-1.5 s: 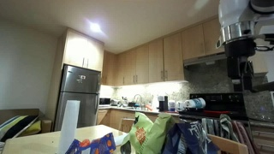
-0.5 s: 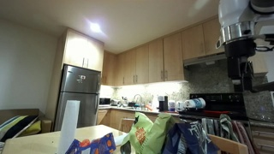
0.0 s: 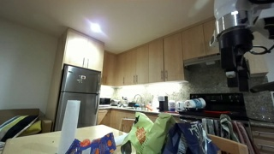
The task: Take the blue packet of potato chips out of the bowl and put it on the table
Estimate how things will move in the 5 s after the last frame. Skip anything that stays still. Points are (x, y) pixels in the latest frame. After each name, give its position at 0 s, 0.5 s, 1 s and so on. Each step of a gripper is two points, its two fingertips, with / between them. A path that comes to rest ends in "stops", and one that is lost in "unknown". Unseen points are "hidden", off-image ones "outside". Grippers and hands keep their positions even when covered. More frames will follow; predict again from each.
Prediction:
blue potato chip packet: (191, 143) (191, 143) (191, 143) (191, 143) (191, 143) (191, 143) (189, 138) (184, 126) (178, 103) (178, 101) (180, 113)
green snack packet: (149, 136) (149, 136) (149, 136) (149, 136) (149, 136) (149, 136) (149, 136) (148, 137) (152, 139) (160, 147) (163, 145)
gripper: (244, 92)/(234, 88) (227, 97)/(204, 92) (220, 110)/(192, 108) (215, 120)/(189, 120) (212, 129)/(184, 128) (210, 137)/(185, 136) (196, 137)/(188, 136) (182, 108)/(181, 108) (175, 72)/(175, 71) (173, 64)/(173, 64) (176, 76)/(175, 76)

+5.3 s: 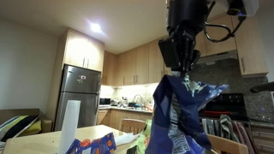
blue potato chip packet: (181, 124) (185, 128) (189, 128) (186, 132) (183, 135) (183, 135) (186, 138) (187, 143) (185, 146) (182, 147) (180, 147)
gripper: (177, 89)/(177, 89) (178, 96)/(178, 96) (177, 93)/(177, 93) (179, 108)/(179, 108) (183, 117)/(183, 117) (187, 117)/(187, 117) (189, 122)/(189, 122) (194, 140)/(194, 141) (195, 150)/(195, 151) (193, 152)/(193, 152) (191, 150)/(191, 150)

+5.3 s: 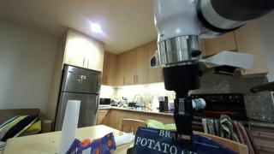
blue potato chip packet: (180, 147) (175, 148) (169, 149) (170, 149) (176, 148) (176, 150) (191, 144) (196, 147) (194, 148) (189, 149) (186, 150)
gripper: (188, 143)/(188, 148) (185, 133)/(186, 152) (184, 127)/(185, 152) (183, 128)/(184, 151) (184, 139)/(185, 147) outside (198, 132)/(198, 132) (202, 136)/(202, 137) outside outside (198, 146)/(198, 146)

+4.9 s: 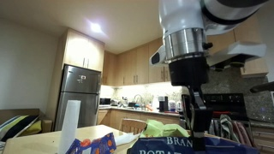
blue potato chip packet: (186, 150) (186, 150) (186, 150) (186, 150) (187, 150) (188, 150) (192, 150) (198, 146) (199, 147) hidden hidden
gripper: (199, 148)/(199, 148) (200, 146)/(201, 147) (198, 139)/(205, 152) (194, 128)/(205, 148) (196, 133)/(203, 146) (205, 146)/(206, 148) (208, 147)/(208, 148) (210, 132)/(210, 133) (225, 134)/(225, 135) outside outside

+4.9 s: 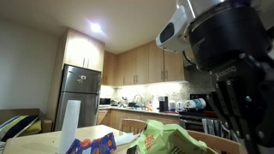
gripper: outside outside outside outside outside outside (199, 151)/(200, 152) (196, 143)/outside (200, 131)/outside (197, 112)/(209, 129) (178, 95)/(179, 100)

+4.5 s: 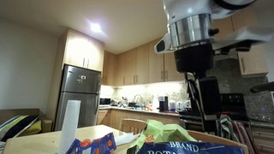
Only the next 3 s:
gripper: (197, 113)/(210, 132) (180, 96)/(182, 101) (168, 92)/(164, 97) (173, 92)/(164, 98) (173, 92)/(165, 98) (165, 82)/(159, 89) (160, 81)/(156, 91)

